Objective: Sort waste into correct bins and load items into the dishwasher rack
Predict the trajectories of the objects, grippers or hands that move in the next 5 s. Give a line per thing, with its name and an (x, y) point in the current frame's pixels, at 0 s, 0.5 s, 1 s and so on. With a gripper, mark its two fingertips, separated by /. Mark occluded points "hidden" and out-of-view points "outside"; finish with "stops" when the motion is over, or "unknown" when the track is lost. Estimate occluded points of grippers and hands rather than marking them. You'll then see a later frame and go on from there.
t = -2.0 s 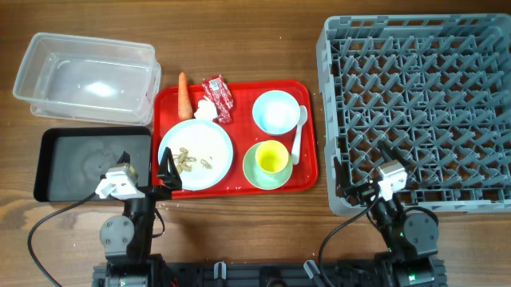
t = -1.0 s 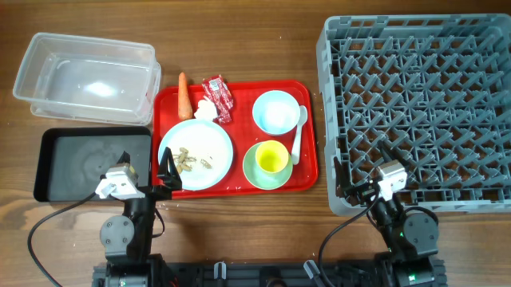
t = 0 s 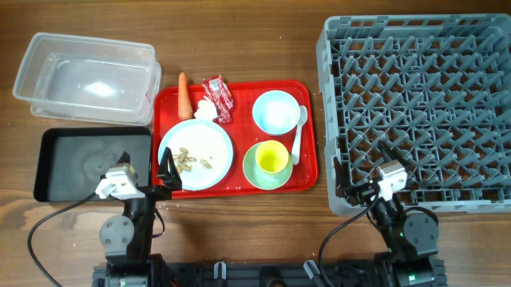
yellow cup: (271, 158) (271, 158) (271, 158) (271, 158) (271, 158) (271, 158) (257, 131) (246, 112) (250, 117) (262, 117) (272, 118)
robot's left gripper: (128, 154)/(167, 149) (128, 154)/(167, 149) (128, 154)/(167, 149) (152, 142)/(190, 154) (176, 104)/(206, 100) (249, 153)/(270, 157) (250, 129)/(250, 129) (239, 116)/(239, 115) (243, 116)/(243, 116) (253, 112)/(253, 112) (252, 107)/(254, 107)
robot's right gripper: (335, 158)/(377, 142) (335, 158)/(377, 142) (335, 158)/(377, 142) (338, 156)/(376, 139) (331, 111)/(369, 106) (322, 127)/(357, 130) (319, 124)/(354, 127) (268, 135)/(279, 101) (265, 130)/(269, 106) (265, 135)/(270, 106) (265, 136)/(269, 113)

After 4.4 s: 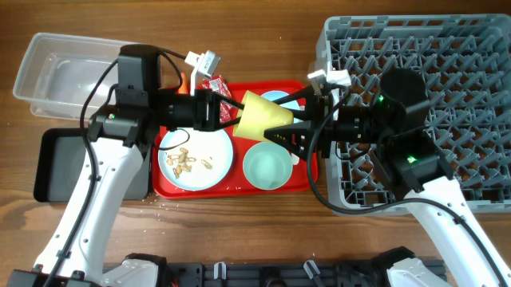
yellow cup: (263, 117) (261, 116) (339, 131) (361, 150) (355, 159) stops
light blue bowl: (276, 112) (276, 112) (276, 112) (276, 112) (276, 112) (309, 102) (364, 84) (420, 66) (431, 61) (413, 65) (396, 69)
robot's left gripper: (253, 113)/(253, 113) (253, 108)/(254, 108) (221, 92)/(231, 87) (214, 106)/(230, 96) (208, 106)/(227, 96) (111, 150)/(142, 120) (100, 151)/(130, 119) stops
robot's right gripper: (266, 134)/(271, 106) (266, 134)/(270, 110) (330, 137)/(355, 134) (349, 154)/(380, 162) (302, 103)/(332, 99) (282, 117)/(302, 118) (325, 80)/(326, 81) (456, 62)/(456, 62) (442, 59)/(442, 58) (360, 66)/(392, 52) (283, 156)/(307, 149)

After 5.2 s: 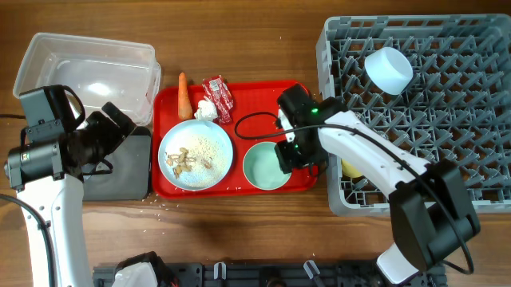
green bowl: (267, 166) (327, 115) (444, 39) (481, 52) (469, 65) (452, 77) hidden (431, 88) stops
white plastic spoon: (299, 134) (299, 134) (299, 134) (299, 134) (299, 134) (299, 134) (299, 134) (299, 134) (310, 114) (333, 93) (340, 110)
robot's right gripper: (282, 168)/(299, 162) (287, 138)/(287, 138) (492, 49)/(492, 49) (490, 54)/(491, 54) (486, 63)/(486, 63) (456, 68)/(484, 67) (372, 71)/(405, 69) (286, 138)/(304, 138) (298, 137)/(300, 137) (341, 83)/(343, 83) (300, 99)/(340, 87)

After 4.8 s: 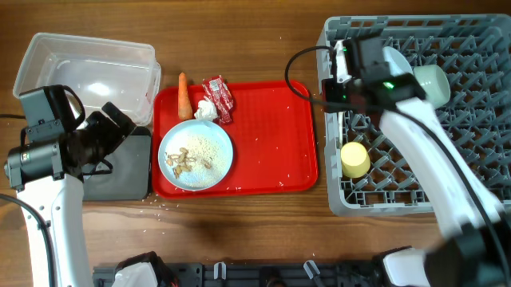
white plastic spoon: (340, 106) (339, 116) (339, 124) stops
crumpled white tissue: (206, 109) (206, 109) (206, 109) (206, 109) (206, 109) hidden hidden hidden hidden hidden (107, 74)
robot's left gripper: (99, 151)/(129, 119) (99, 151)/(129, 120) (99, 151)/(129, 119) (99, 151)/(129, 119) (99, 150)/(130, 119) (199, 100)/(232, 92) (199, 108)/(224, 103) (205, 110)/(205, 110) (115, 78)/(125, 70) (189, 92)/(219, 85) (220, 104)/(222, 103)
robot's right gripper: (324, 94)/(344, 90) (326, 123)/(369, 119) (345, 161)/(387, 151) (348, 150)/(384, 145) stops

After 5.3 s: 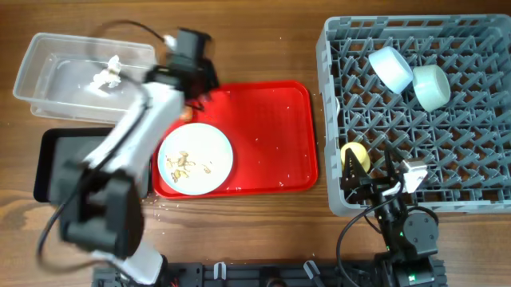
red wrapper: hidden (121, 97) (117, 98) (111, 99) (105, 99) (104, 99) (104, 99) hidden (104, 99) stops
orange carrot: (184, 97) (184, 97) (182, 98) (179, 99) (174, 99) (170, 98) (171, 96) (138, 96) (102, 177) (113, 187) (113, 187)
robot's left gripper: (203, 80)/(203, 80) (108, 78)/(126, 64) (188, 99)/(208, 96) (171, 103)/(195, 99) (174, 98)/(198, 94) (154, 98)/(177, 97) (175, 107)/(178, 107) (130, 102)/(134, 99) (113, 186)/(115, 180) (164, 143)/(181, 128) (231, 158)/(239, 160)

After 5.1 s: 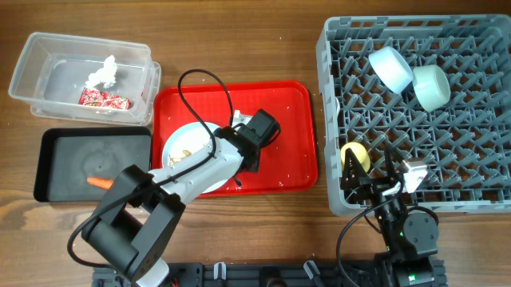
light blue plate: (200, 158) (191, 144) (146, 140) (113, 136) (136, 110) (181, 73) (320, 71) (346, 88) (350, 81) (354, 69) (354, 69)
rice and peanut scraps: (196, 161) (184, 149) (142, 151) (113, 160) (110, 161) stops
robot's left gripper: (234, 156)/(238, 157) (231, 155)/(231, 155) (189, 118)/(190, 118) (130, 117)/(130, 116) (67, 138)/(67, 138) (177, 89)/(177, 89) (337, 52)/(337, 52) (295, 62)/(310, 47) (209, 117)/(245, 112) (153, 118)/(197, 124) (146, 152)/(186, 157)

